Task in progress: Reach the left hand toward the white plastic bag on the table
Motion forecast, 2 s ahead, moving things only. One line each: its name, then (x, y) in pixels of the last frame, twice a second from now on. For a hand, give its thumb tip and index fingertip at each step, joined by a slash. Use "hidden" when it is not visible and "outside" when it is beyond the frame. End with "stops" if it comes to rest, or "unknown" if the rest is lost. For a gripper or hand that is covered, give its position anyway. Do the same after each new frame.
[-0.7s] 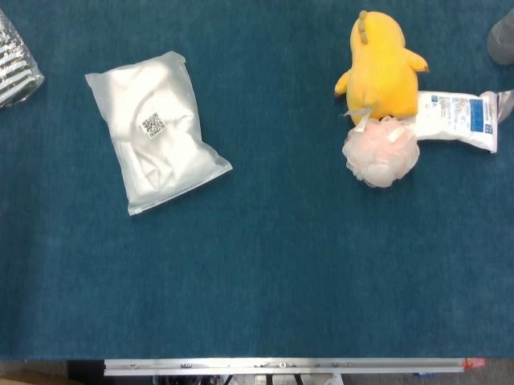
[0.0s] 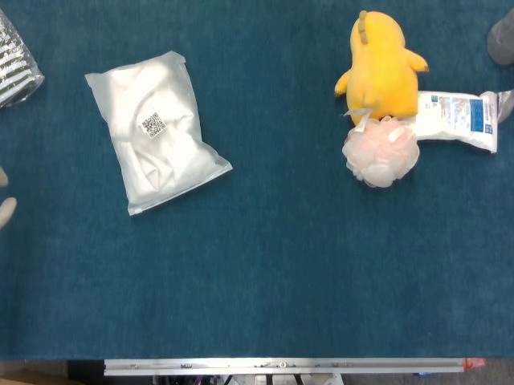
robot hand: (13, 200)/(4, 184) (39, 192)/(22, 208) (92, 192)/(80, 206) (144, 205)/(131, 215) (182, 222)/(166, 231)

